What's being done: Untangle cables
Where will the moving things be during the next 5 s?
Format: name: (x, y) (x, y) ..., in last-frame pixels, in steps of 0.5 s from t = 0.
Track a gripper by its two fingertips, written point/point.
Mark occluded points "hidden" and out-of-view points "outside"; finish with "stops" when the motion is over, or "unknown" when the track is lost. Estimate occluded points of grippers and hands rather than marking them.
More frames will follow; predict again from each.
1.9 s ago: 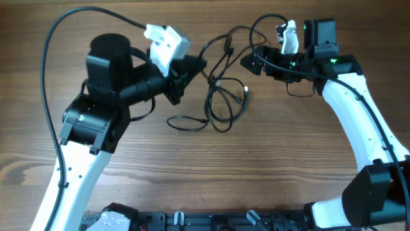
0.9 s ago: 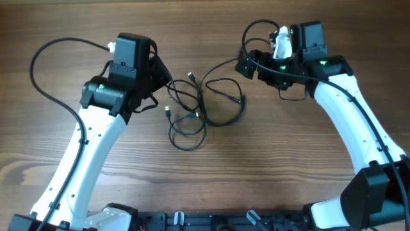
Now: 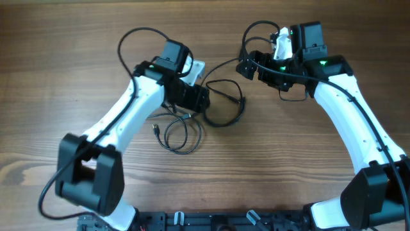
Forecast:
black cable 1: (163, 122) (163, 122) (163, 122) (175, 118) (188, 104) (199, 79) (191, 98) (182, 116) (177, 121) (163, 122) (163, 122)
black cable 3: (205, 118) (205, 118) (205, 118) (197, 124) (193, 119) stops
robot's left gripper: (190, 100)/(209, 106) (186, 104)/(200, 110) (192, 110)/(200, 114) (202, 105)/(203, 105) (214, 58)/(214, 58) (197, 10)/(197, 10) (186, 11)/(186, 11) (187, 86)/(187, 86) (135, 107)/(163, 97) (131, 103)/(162, 92) (128, 99)/(159, 86)
robot's right gripper: (238, 69)/(262, 78) (238, 68)/(262, 78) (239, 69)/(263, 78) (239, 69)/(263, 78) (239, 69)/(264, 78) (229, 75)/(254, 82) (222, 79)/(247, 85) (215, 82)/(240, 86) (184, 93)/(208, 95) (176, 100)/(191, 103) (168, 109)/(181, 113)

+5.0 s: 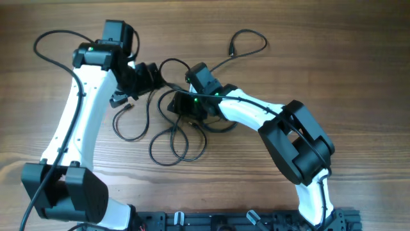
black cable 1: (163, 122) (166, 101) (204, 55) (359, 51) (383, 83) (386, 94) stops
robot's left gripper: (128, 99)/(159, 86) (94, 99)/(120, 77) (94, 99)/(120, 77) (95, 100)/(121, 79) (102, 98)/(128, 78) (113, 93)/(140, 75) (164, 72)/(191, 63) (218, 91)/(242, 84) (220, 104)/(241, 113) (238, 105)/(239, 105) (221, 56)/(221, 56)
robot's right gripper: (168, 109)/(181, 113) (171, 111)/(172, 111) (216, 33)/(216, 33) (383, 19)/(383, 19) outside outside (321, 30)/(344, 45) (321, 53)/(347, 71) (321, 54)/(346, 71) (321, 54)/(346, 71) (290, 48)/(309, 59)

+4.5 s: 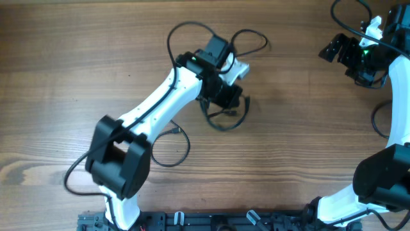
black cable 2: (231, 80) (227, 74) (223, 68) (223, 61) (231, 58) (235, 87) (223, 81) (211, 76) (208, 74) (213, 71) (219, 67)
black cable 3: (194, 122) (197, 116) (200, 110) (199, 105) (184, 101) (171, 105) (170, 102) (168, 98) (169, 98) (177, 90) (187, 81)
robot's left gripper: (238, 105)/(239, 105) (221, 56)/(221, 56) (219, 61)/(219, 61) (209, 61)/(209, 61) (136, 72)/(136, 72) (94, 73)/(95, 73) (130, 68)/(162, 58) (161, 75)/(180, 71) (177, 98)/(188, 93) (194, 111)/(194, 111) (215, 52)/(215, 52)
robot's right gripper: (321, 54)/(346, 71) (290, 48)/(309, 59) (227, 43)/(244, 49) (232, 50)/(234, 51) (283, 47)/(283, 48) (327, 55)/(328, 55) (298, 43)/(324, 57) (298, 44)/(324, 59) (298, 46)/(324, 61) (298, 47)/(324, 61) (280, 43)/(300, 55)

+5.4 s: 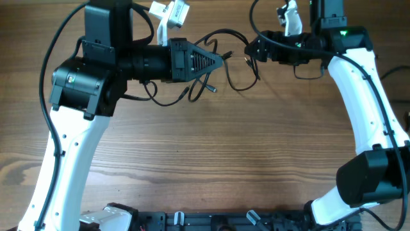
black cable 2: (224, 64) (227, 70) (229, 75) (232, 79) (231, 84) (226, 95) (216, 109) (189, 122) (173, 127) (173, 127) (250, 78)
black cable 3: (195, 74) (200, 77) (204, 81) (206, 82) (204, 82) (199, 85) (200, 79) (180, 91) (163, 103) (160, 99) (176, 78)
robot's left gripper: (220, 62)/(220, 62) (214, 58)/(214, 58) (178, 66)/(180, 66) (211, 48)/(226, 41) (224, 36)/(235, 26) (226, 44)/(226, 44) (214, 36)/(214, 36) (159, 75)/(159, 75) (147, 71)/(147, 71) stops
robot's right gripper: (247, 50)/(268, 53) (249, 47)/(253, 47) (248, 68)/(248, 68) (245, 69)/(245, 69) (245, 68)/(245, 68) (248, 67)/(257, 68) (230, 64)/(245, 68) (209, 72)/(226, 77) (186, 106)/(209, 117) (177, 118)/(177, 118) (259, 45)/(260, 45)

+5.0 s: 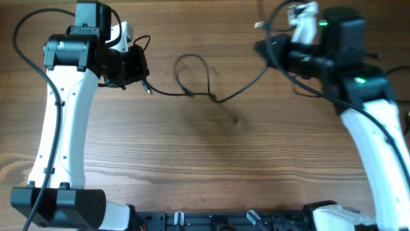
black cable 2: (250, 78) (264, 106) (247, 122) (247, 123) (247, 123) (237, 122) (268, 116) (326, 105) (355, 96) (392, 102) (394, 106)
black cable 3: (176, 78) (176, 106) (176, 109) (181, 113) (182, 114) (182, 115) (181, 116) stops
robot's left gripper: (147, 73)/(147, 73) (147, 73)/(147, 73) (161, 74)/(161, 74) (178, 74)/(178, 74) (178, 77)/(178, 77) stops
robot's right gripper: (259, 45)/(260, 45) (297, 76)/(297, 76) (241, 69)/(267, 78) (220, 113)/(243, 103) (215, 143)/(225, 133) (201, 120)/(201, 119) (263, 76)/(264, 76) outside outside outside outside

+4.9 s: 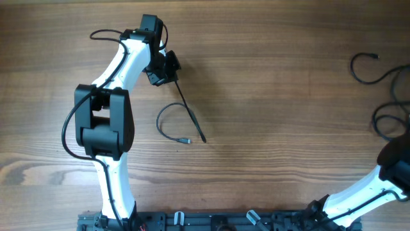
black cable 3: (181, 116) (197, 121) (209, 122) (211, 109) (211, 109) (211, 109) (211, 108) (211, 109) (210, 108) (209, 104) (209, 100)
robot's left gripper: (177, 79)/(177, 79) (199, 90)/(201, 89) (198, 81)/(227, 77) (139, 78)/(168, 63) (111, 75)/(139, 58) (109, 72)/(137, 55) (107, 73)/(135, 55) (106, 74)/(135, 57) (107, 78)/(135, 61) stops
robot's right gripper: outside (324, 19)/(349, 35) (316, 25)/(342, 39) (280, 27)/(307, 34) (201, 92)/(229, 83) (182, 100)/(214, 103) (196, 106)/(213, 86) (207, 98)/(228, 81) (198, 114)/(217, 94) (200, 105)/(220, 88) (224, 92)/(248, 85)

